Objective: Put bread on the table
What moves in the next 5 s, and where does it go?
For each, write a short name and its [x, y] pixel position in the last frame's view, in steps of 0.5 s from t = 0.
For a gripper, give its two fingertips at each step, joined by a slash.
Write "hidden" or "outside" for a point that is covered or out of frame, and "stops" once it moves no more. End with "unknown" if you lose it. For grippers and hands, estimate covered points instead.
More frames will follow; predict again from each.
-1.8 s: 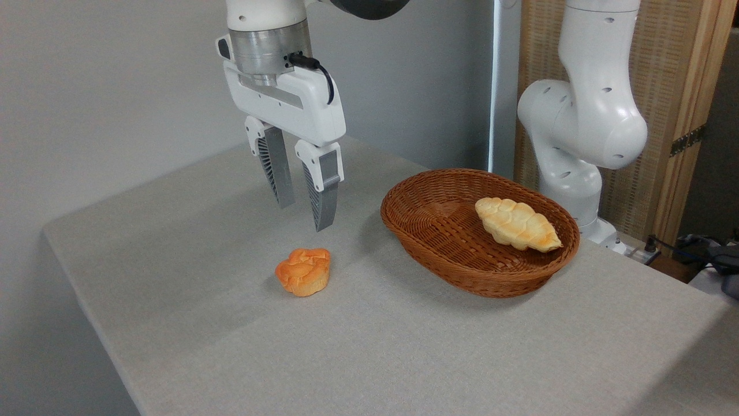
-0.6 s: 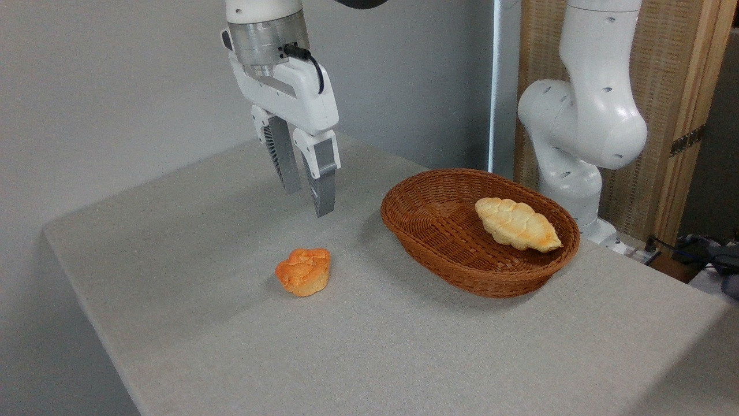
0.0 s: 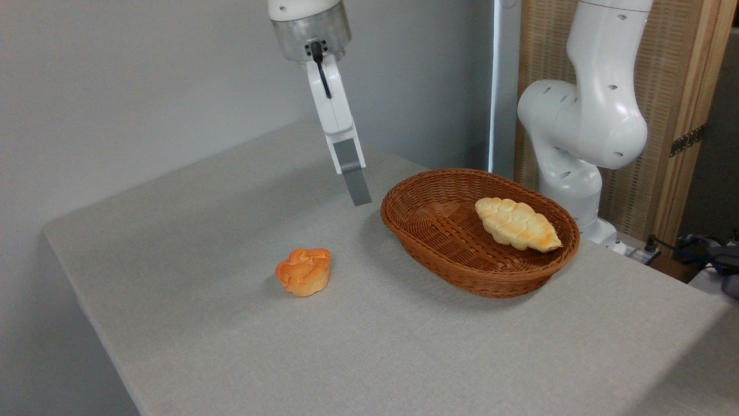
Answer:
golden croissant bread: [517, 224] [517, 224] [517, 224] [517, 224] [517, 224] [517, 224] [518, 225] [518, 226] [518, 226] [510, 228] [478, 217]
robot gripper: [363, 205]/[351, 179] [403, 202]/[408, 171] [445, 213]/[463, 175] [464, 228]/[494, 191] [473, 235]/[508, 199] [488, 238]/[523, 201] [494, 241]/[527, 206] [499, 244]/[528, 213] [502, 244]/[528, 216] [500, 236]/[516, 222] [469, 221]/[481, 210]

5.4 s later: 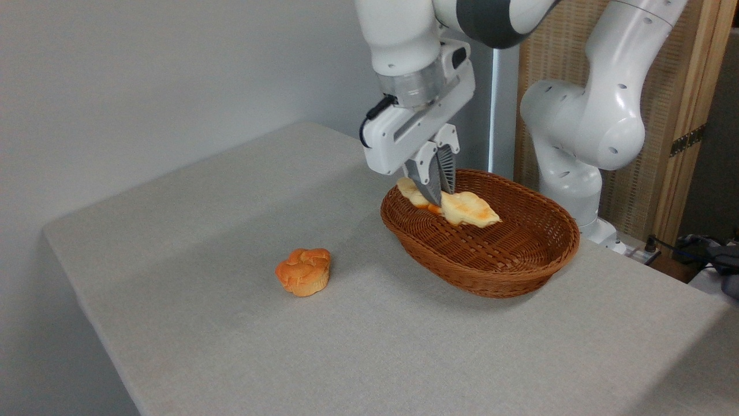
golden croissant bread: [448, 205] [394, 225] [354, 248] [333, 264] [323, 280] [316, 297] stops
robot gripper: [439, 207]/[450, 196] [387, 231]/[395, 218] [356, 254]/[353, 242] [340, 270]/[328, 258] [340, 276]/[319, 258] [343, 281]/[313, 254] [344, 282]/[312, 253] [342, 280]/[315, 255] [336, 274]/[321, 261] [333, 271]/[324, 264] [332, 270]/[325, 265]

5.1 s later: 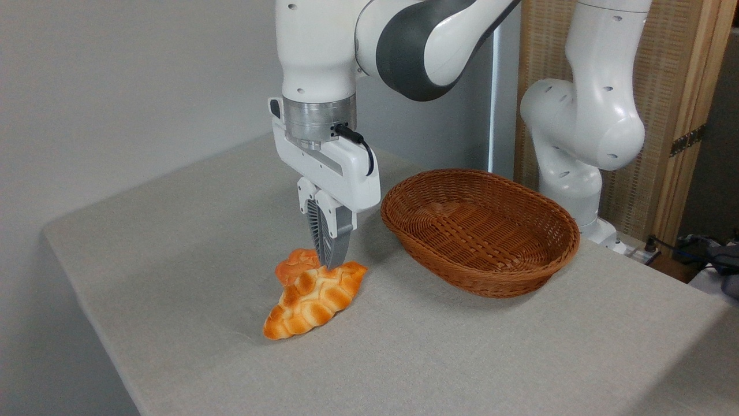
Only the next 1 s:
robot gripper: [331, 269]/[326, 266] [338, 276]/[319, 259] [344, 282]/[313, 253]

